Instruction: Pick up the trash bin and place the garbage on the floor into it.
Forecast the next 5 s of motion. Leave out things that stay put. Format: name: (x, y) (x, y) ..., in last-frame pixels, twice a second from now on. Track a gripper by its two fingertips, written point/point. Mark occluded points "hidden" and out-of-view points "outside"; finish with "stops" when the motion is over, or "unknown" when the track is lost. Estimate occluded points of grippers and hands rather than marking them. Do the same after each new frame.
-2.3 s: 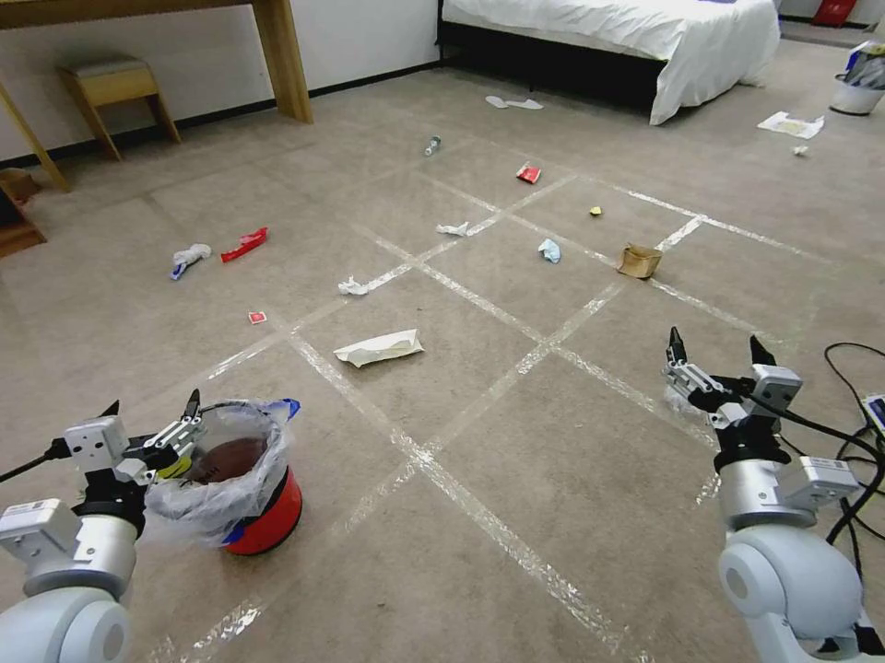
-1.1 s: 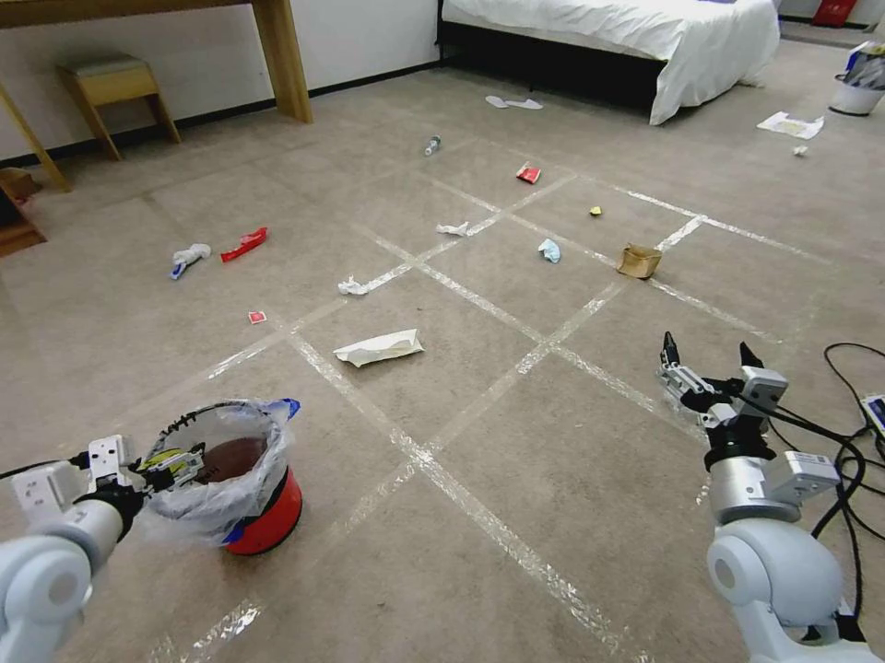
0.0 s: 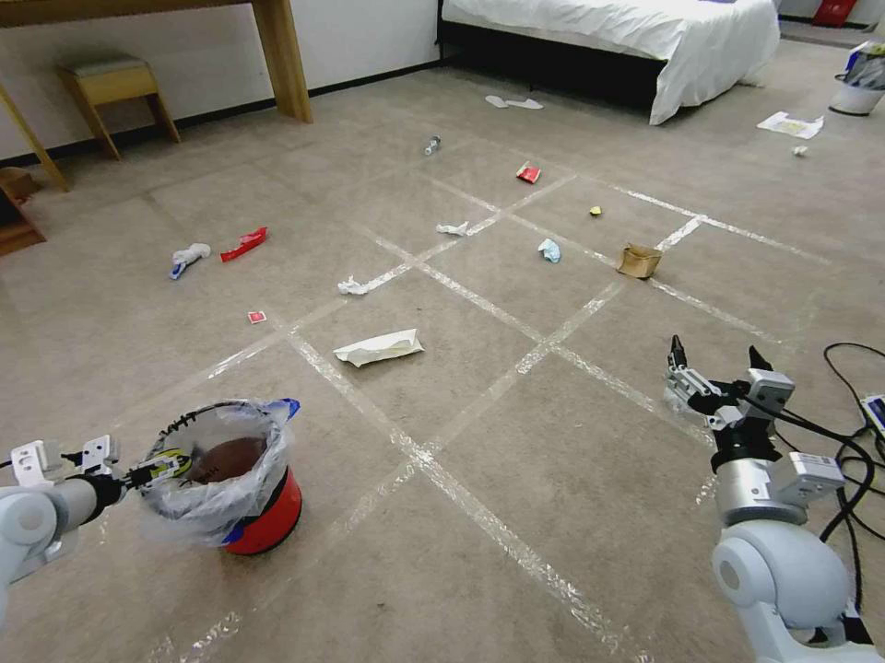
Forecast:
red trash bin with plastic liner: (225, 477) (225, 477) (224, 477) (221, 479) (210, 473) (194, 425) (192, 427) (182, 440) (189, 437) stops
long white paper bag: (379, 348) (379, 348) (379, 348) (379, 348) (379, 348) (379, 348) (379, 349) (378, 359) (376, 386) (373, 414) (368, 445)
robot's left gripper: (136, 479)/(189, 459) (141, 492)/(193, 472) (152, 491)/(184, 480) (162, 485)/(164, 484) (158, 469)/(158, 469) (122, 420)/(122, 419) (116, 432)/(117, 431) (109, 443)/(109, 443) (116, 440)/(116, 440) stops
robot's right gripper: (756, 351)/(679, 338) (755, 352)/(678, 339) (755, 351)/(678, 338) (757, 350)/(680, 336) (765, 348)/(686, 334) (780, 339)/(698, 327) (766, 327)/(685, 317) (757, 326)/(677, 318) (752, 328)/(674, 320) stops

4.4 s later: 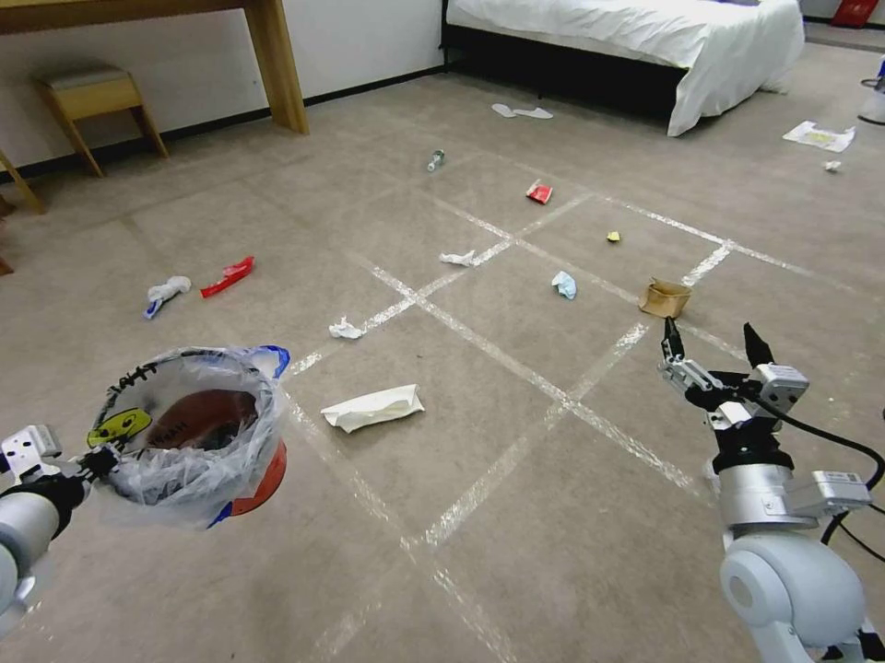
red trash bin with plastic liner: (194, 435) (192, 436) (191, 437) (193, 438) (196, 436) (183, 444) (183, 447) (199, 447) (189, 460) stops
long white paper bag: (373, 407) (369, 439) (366, 463) (366, 475) (366, 475) (366, 477) (362, 485) stops
robot's left gripper: (122, 439)/(123, 439) (120, 441)/(121, 441) (120, 441)/(121, 440) (121, 442)/(122, 442) (126, 442)/(126, 441) (109, 452)/(110, 452) (107, 456)/(107, 455) (132, 453)/(133, 453) (118, 471)/(118, 470) stops
robot's right gripper: (750, 329)/(672, 320) (748, 331)/(670, 323) (747, 330)/(669, 322) (742, 330)/(666, 321) (740, 328)/(664, 321) (730, 324)/(655, 318) (701, 319)/(630, 315) (522, 330)/(471, 360) (409, 404)/(383, 453) (379, 450)/(365, 503) (369, 454)/(367, 504)

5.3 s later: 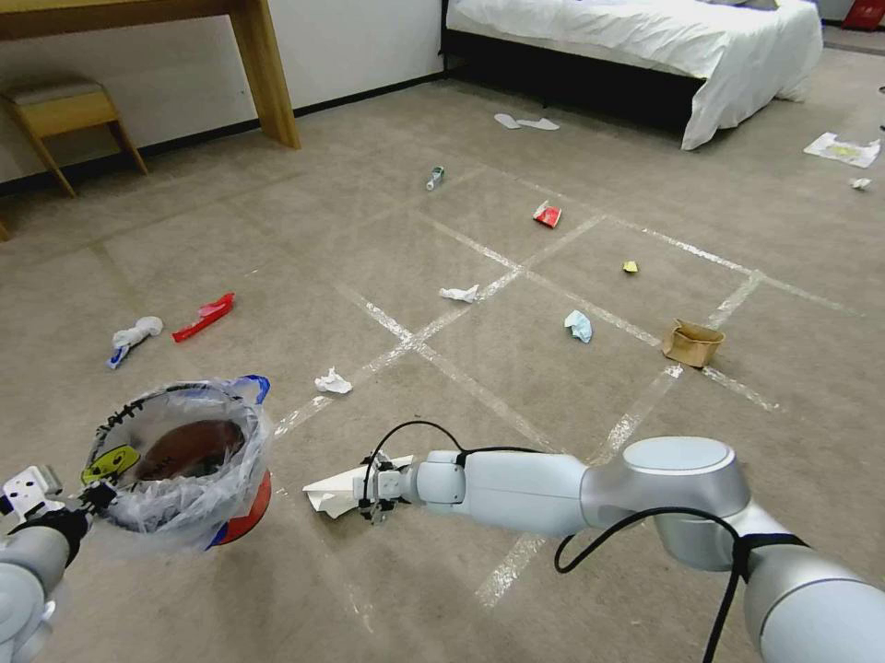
red trash bin with plastic liner: (181, 464) (183, 463) (185, 461) (185, 461) (184, 462) (186, 462) (203, 459) (223, 462) (228, 464) stops
long white paper bag: (362, 485) (362, 485) (363, 478) (367, 462) (372, 443) (374, 409) (382, 323) (403, 276) (402, 269) (393, 265) (346, 237)
robot's left gripper: (113, 477)/(114, 477) (114, 478)/(115, 477) (115, 473)/(116, 473) (118, 473)/(119, 472) (117, 475)/(118, 475) (115, 474)/(116, 473) (132, 460)/(132, 460) (152, 462)/(152, 462) (157, 462)/(157, 462) (160, 459)/(160, 459) (168, 463)/(169, 463)
robot's right gripper: (362, 464)/(362, 513) (356, 463)/(357, 512) (355, 462)/(355, 498) (362, 469)/(362, 485) (356, 469)/(356, 469) (365, 421)/(365, 421) (407, 319)/(406, 319) (410, 299)/(410, 299) (404, 295)/(404, 295) (404, 290)/(404, 290) (351, 252)/(351, 252)

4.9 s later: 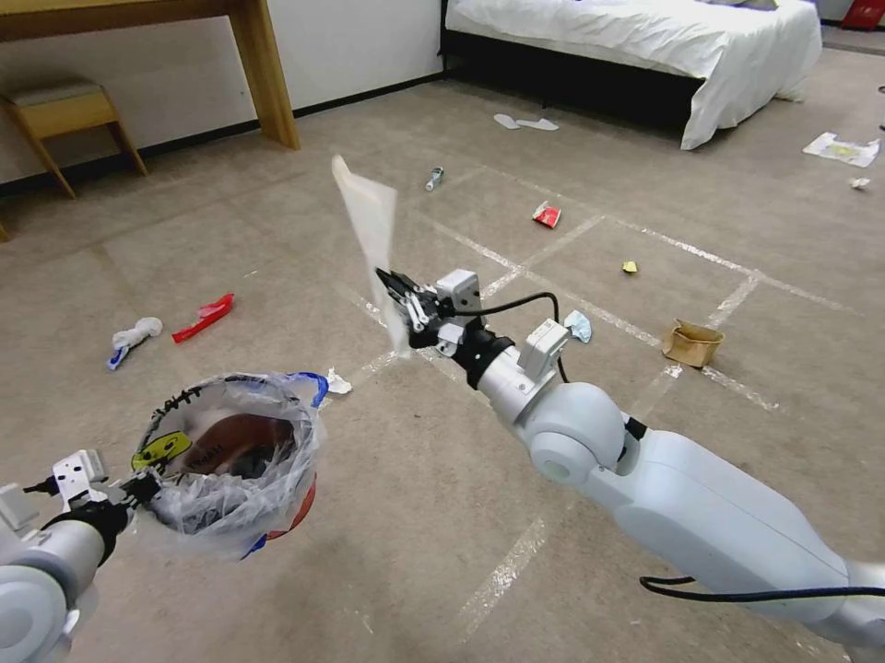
red trash bin with plastic liner: (232, 465) (243, 465) (245, 460) (248, 460) (249, 463) (252, 461) (254, 459) stops
long white paper bag: (373, 247) (235, 198) (86, 297) (116, 330) (167, 312) (176, 324) (185, 336) (201, 354) (214, 360) (202, 364) (197, 367)
robot's left gripper: (165, 462)/(166, 462) (177, 460)/(177, 459) (184, 451)/(185, 450) (184, 449)/(184, 449) (183, 451)/(183, 451) (183, 449)/(184, 449) (187, 445)/(188, 445) stops
robot's right gripper: (371, 264)/(371, 264) (226, 247)/(226, 247) (114, 347)/(113, 347) (145, 364)/(145, 365) (191, 345)/(191, 346) (206, 343)/(205, 344) (210, 369)/(210, 369) (222, 381)/(222, 381) (235, 388)/(235, 388) (222, 391)/(222, 391) (220, 391)/(220, 391)

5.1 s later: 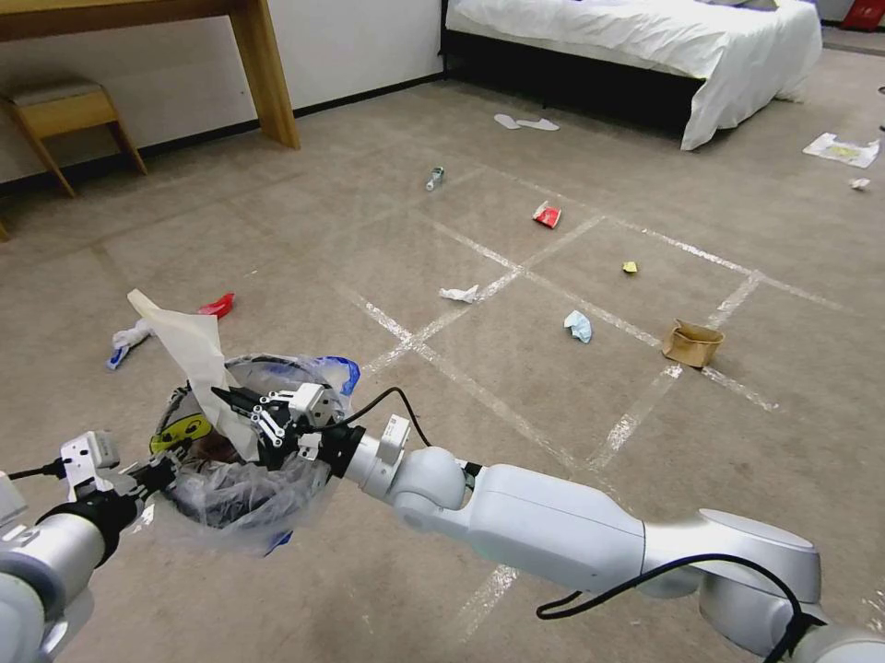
red trash bin with plastic liner: (249, 453) (252, 453) (256, 450) (256, 450) (250, 443) (249, 442) (248, 441) (243, 444) (228, 452) stops
long white paper bag: (196, 367) (203, 367) (213, 363) (213, 358) (236, 354) (233, 383) (230, 413) (224, 422) (209, 432) stops
robot's left gripper: (189, 445)/(190, 445) (191, 443)/(192, 443) (190, 440)/(191, 440) (189, 440)/(190, 440) (184, 432)/(184, 432) (181, 430)/(181, 429) (180, 431)/(181, 430) (178, 432)/(178, 431) (158, 444)/(158, 444) (144, 447)/(145, 447) (151, 448)/(152, 448)
robot's right gripper: (222, 390)/(221, 391) (228, 388)/(224, 392) (239, 363)/(207, 399) (239, 355)/(211, 386) (262, 359)/(244, 380) (291, 381)/(277, 398) (280, 370)/(265, 388) (400, 191)/(374, 204) (772, 97)/(718, 100) (849, 280)/(748, 275) (778, 361)/(692, 358)

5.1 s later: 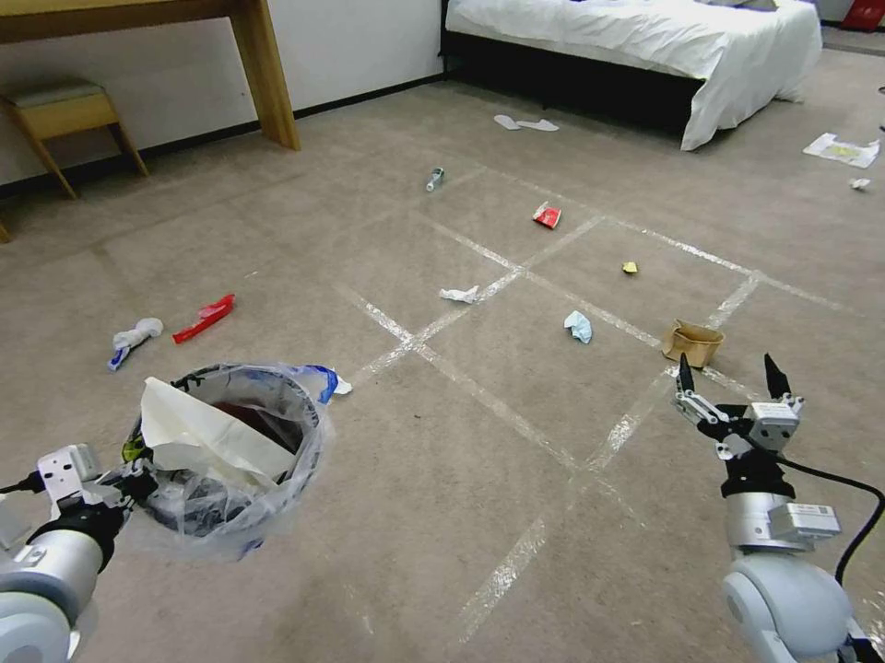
robot's right gripper: (771, 360)/(687, 357) (761, 344)/(678, 344) stops

